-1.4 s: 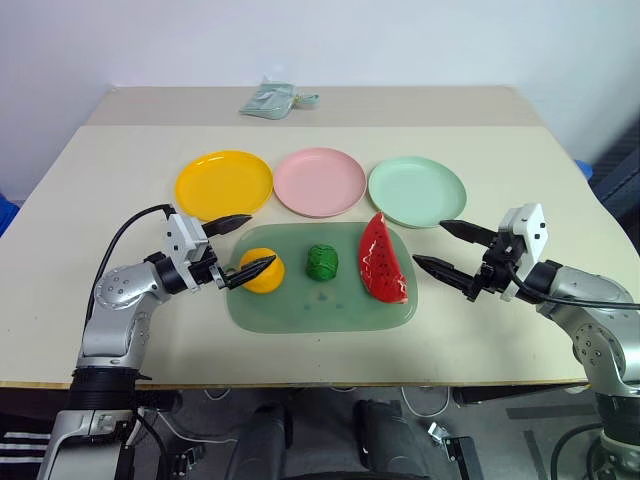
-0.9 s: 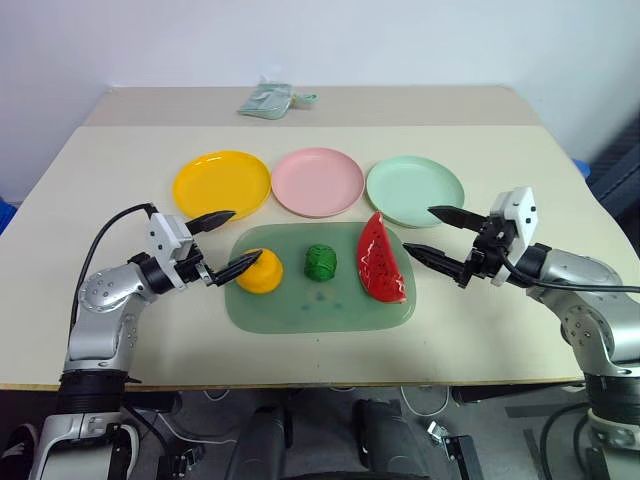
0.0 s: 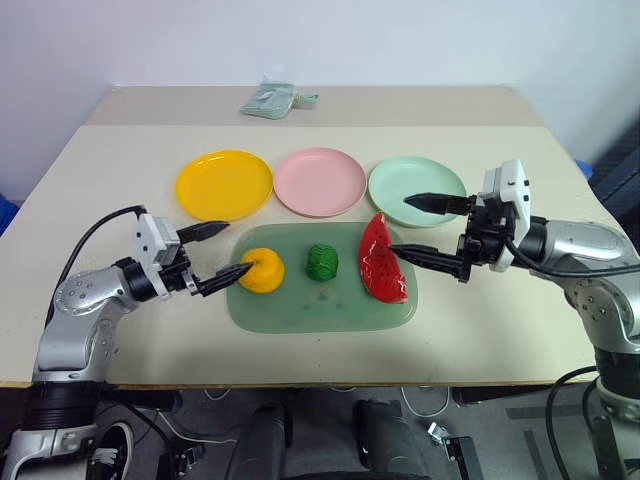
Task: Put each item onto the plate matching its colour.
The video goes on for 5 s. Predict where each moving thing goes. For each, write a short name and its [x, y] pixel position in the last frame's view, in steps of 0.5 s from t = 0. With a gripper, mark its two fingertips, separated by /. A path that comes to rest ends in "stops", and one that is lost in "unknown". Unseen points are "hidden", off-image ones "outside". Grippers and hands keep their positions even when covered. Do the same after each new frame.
orange fruit: [261, 270] [261, 270] [261, 270] [250, 219] [224, 182] [232, 186] [222, 191] stops
green toy cabbage: [321, 263] [321, 263] [321, 263] [321, 263] [321, 263] [321, 263] [321, 263] [321, 263] [321, 263] [321, 263] [302, 221]
left gripper: [230, 224]/[254, 263] [250, 234]/[269, 277] [264, 242]/[280, 286] [247, 195]/[271, 230] [213, 169]/[245, 182] [193, 163]/[238, 168] [216, 116]/[258, 137] [269, 173]/[294, 206] [259, 212]/[277, 253] [252, 239]/[267, 284] [254, 232]/[272, 276]
right gripper: [403, 200]/[388, 247] [407, 212]/[394, 265] [409, 220]/[399, 279] [408, 201]/[394, 258] [408, 174]/[385, 223] [408, 163]/[379, 208] [408, 170]/[380, 213] [395, 173]/[370, 216] [346, 208]/[333, 252] [318, 236]/[311, 278] [304, 205]/[289, 238]

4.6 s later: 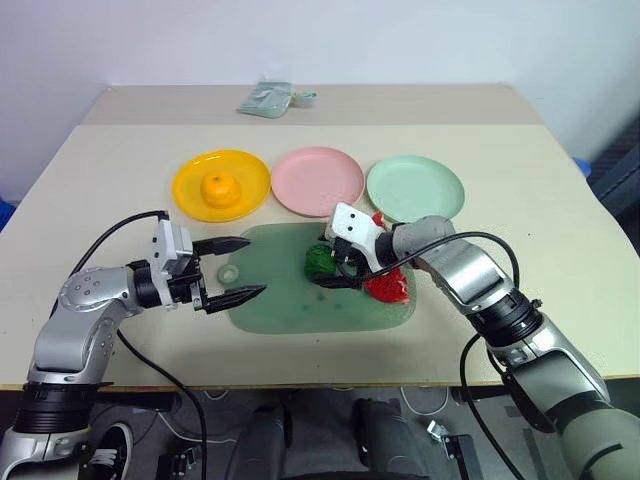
green toy cabbage: [321, 263] [297, 211] [415, 159] [404, 199] [404, 199] [409, 199] [409, 199] hidden hidden hidden [401, 198]
watermelon slice: [382, 262] [385, 262] [379, 261] [379, 261] [379, 261] [385, 262] [385, 260] [350, 197] [324, 175] [301, 172] [294, 182]
left gripper: [251, 241]/[267, 286] [255, 230]/[273, 274] [249, 199]/[276, 238] [251, 201]/[277, 241] [256, 206]/[278, 248] [261, 206]/[283, 248] [263, 207]/[285, 248] [254, 191]/[282, 229] [242, 185]/[274, 216] [235, 186]/[271, 214] [237, 189]/[271, 220]
right gripper: [318, 240]/[311, 280] [300, 196]/[284, 227] [420, 148]/[402, 164] [422, 139]/[386, 158] [401, 181]/[372, 208] [397, 228]/[366, 249] [394, 244]/[377, 257] [364, 187]/[348, 198] [342, 162]/[322, 171] [326, 153]/[301, 160] [371, 141]/[338, 160]

